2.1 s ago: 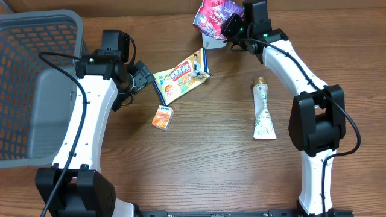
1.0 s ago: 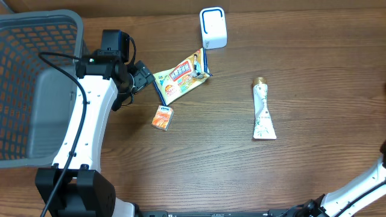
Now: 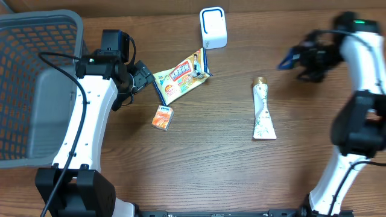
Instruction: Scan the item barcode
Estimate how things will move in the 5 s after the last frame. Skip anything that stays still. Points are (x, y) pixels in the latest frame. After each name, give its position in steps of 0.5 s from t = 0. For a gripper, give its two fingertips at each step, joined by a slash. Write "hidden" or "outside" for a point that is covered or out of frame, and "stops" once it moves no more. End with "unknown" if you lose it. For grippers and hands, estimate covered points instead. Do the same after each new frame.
white tube with gold cap: (263, 110) (263, 110) (260, 105) (241, 25) (216, 26) (216, 29) (280, 41) hidden hidden (385, 124) hidden
robot's right gripper: (276, 70)/(294, 79) (256, 106)/(269, 106) (261, 94)/(263, 94) (247, 13)/(248, 13) (217, 20)/(217, 20) (226, 21)/(226, 21) (279, 14)/(279, 14) outside outside outside outside

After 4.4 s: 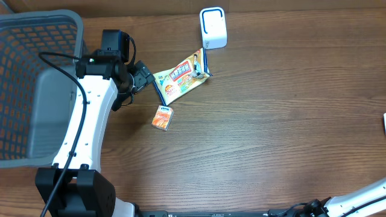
yellow packet with blue edges: (182, 77) (182, 77) (182, 77) (181, 77) (179, 77) (195, 89) (221, 101) (221, 101) (226, 100) (230, 102) (232, 104)
robot's right gripper: outside outside (325, 30)/(335, 47) (198, 66)/(221, 70) (191, 72)/(207, 76) (221, 90)/(221, 90) (237, 94)/(260, 92) (226, 84)/(226, 84) (236, 93)/(236, 93) (219, 97)/(219, 97) (231, 89)/(233, 89)

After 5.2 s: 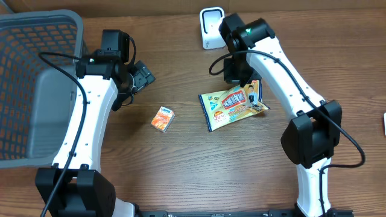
yellow packet with blue edges: (233, 105) (246, 104) (258, 103) (269, 102) (265, 101) (248, 102) (232, 106) (241, 115) (240, 114) (236, 113) (232, 92)
robot's right gripper: (238, 83)/(240, 83) (262, 103)/(262, 103) (272, 97)/(275, 97) (296, 105)/(296, 105) (262, 104)/(263, 104) (213, 113)/(215, 113) (245, 112)/(248, 112) (257, 111)/(272, 109) (247, 102)/(265, 103) (241, 114)/(243, 114) (241, 90)/(241, 90)

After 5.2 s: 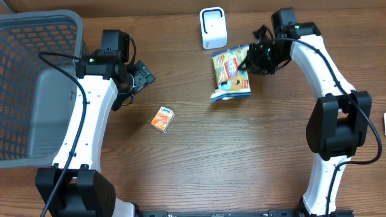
yellow packet with blue edges: (232, 73) (248, 94) (249, 99) (247, 99) (238, 85) (223, 31) (211, 28) (264, 24) (347, 33) (378, 75) (377, 82)
robot's right gripper: (239, 69)/(239, 69) (255, 89)/(261, 91) (250, 85)/(271, 89) (242, 93)/(257, 98) (245, 86)/(245, 86) (224, 17)/(225, 17) (212, 25)/(213, 25) (238, 29)/(238, 30) (382, 32)/(382, 33) outside outside

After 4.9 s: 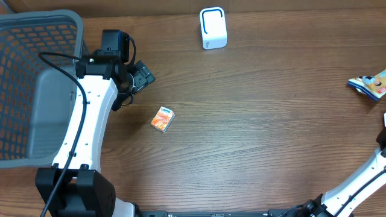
small orange tissue pack: (163, 119) (163, 119) (163, 119) (163, 119) (163, 119) (163, 119) (163, 119) (163, 119) (189, 111) (215, 102) (216, 102)
robot's left gripper: (121, 100)/(146, 81) (121, 100)/(146, 81) (121, 100)/(146, 81) (121, 100)/(146, 81) (121, 100)/(146, 81) (111, 86)/(134, 65) (92, 89)/(114, 66) stops
robot's right gripper: outside outside (265, 40)/(279, 51) (177, 95)/(191, 100) (174, 100)/(189, 106) (173, 104)/(185, 109) (163, 120)/(175, 124) (163, 117)/(173, 121) (175, 120)/(179, 121) (220, 97)/(228, 98) (213, 100)/(223, 100)

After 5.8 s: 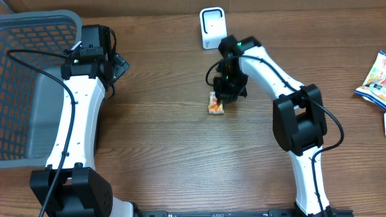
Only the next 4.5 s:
small orange tissue pack: (217, 103) (213, 83) (219, 71) (240, 52) (229, 57) (229, 57) hidden hidden hidden hidden
robot's right gripper: (220, 104)/(220, 104) (217, 86)/(217, 86) (224, 72)/(224, 72) (243, 57)/(243, 57) (232, 61)/(232, 61) (232, 61)/(232, 61) (239, 64)/(239, 64) (237, 28)/(238, 28) (222, 9)/(222, 9) (223, 14)/(223, 14)

